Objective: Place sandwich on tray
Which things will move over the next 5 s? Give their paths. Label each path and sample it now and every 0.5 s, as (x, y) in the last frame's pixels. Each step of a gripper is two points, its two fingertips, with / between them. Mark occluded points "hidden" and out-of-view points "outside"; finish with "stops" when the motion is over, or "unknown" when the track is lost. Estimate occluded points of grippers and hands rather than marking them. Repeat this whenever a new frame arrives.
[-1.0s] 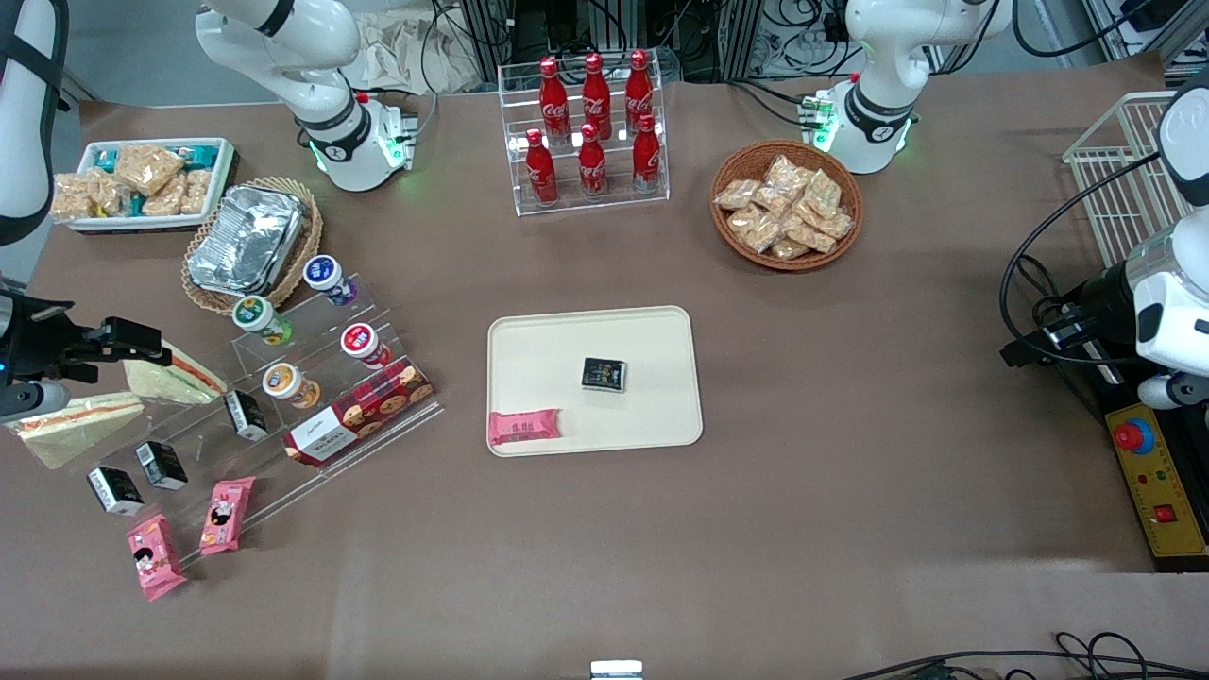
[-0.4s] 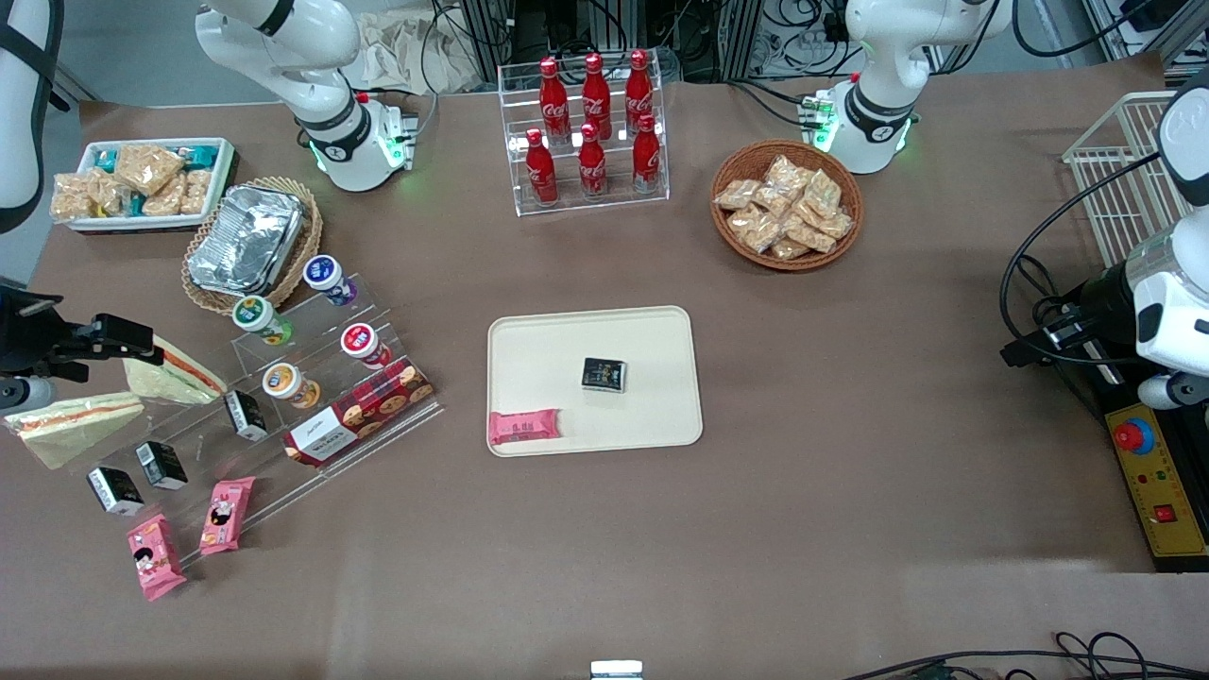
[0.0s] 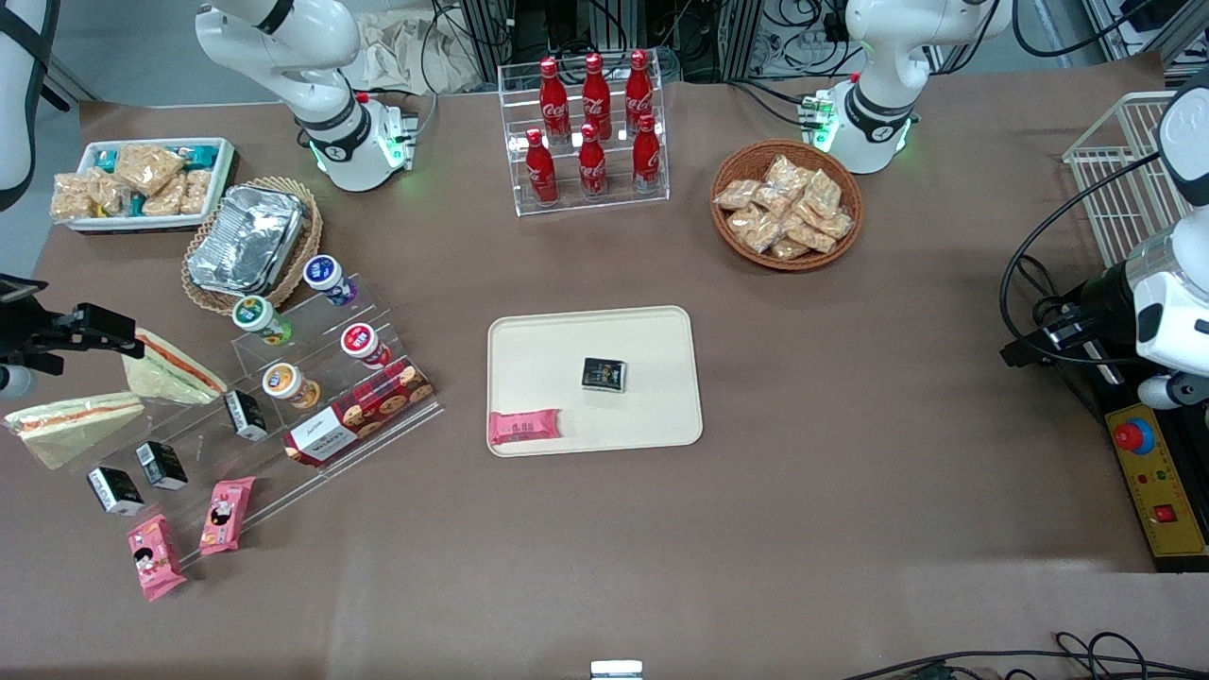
wrapped triangular sandwich: (72, 425) (72, 425) (72, 425) (72, 425) (72, 425) (72, 425) (64, 424) (81, 422) (179, 407) (277, 393) (441, 383)
gripper: (67, 365)/(141, 351) (16, 358)/(89, 353) outside/(49, 395) (14, 385)/(51, 424) (9, 395)/(41, 435) (27, 408)/(55, 442) (36, 422)/(46, 434) (1, 419)/(9, 425) (18, 415)/(28, 418) (170, 404)/(183, 403) (417, 380)/(428, 373)

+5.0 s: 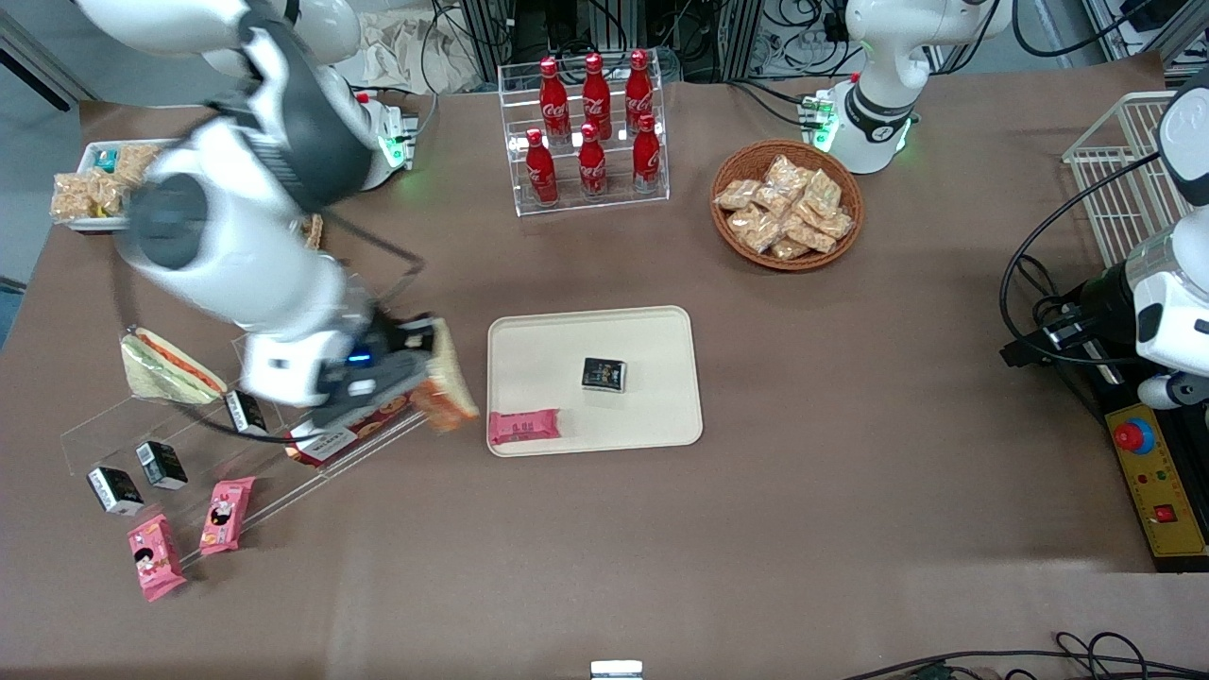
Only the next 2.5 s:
wrapped triangular sandwich: (438, 383) (585, 383) (624, 394) (623, 416) stops
gripper: (413, 380)/(424, 374) (572, 370)/(579, 362) (618, 390)/(622, 382) (619, 415)/(622, 407) (620, 423)/(627, 404) (608, 414)/(635, 370)

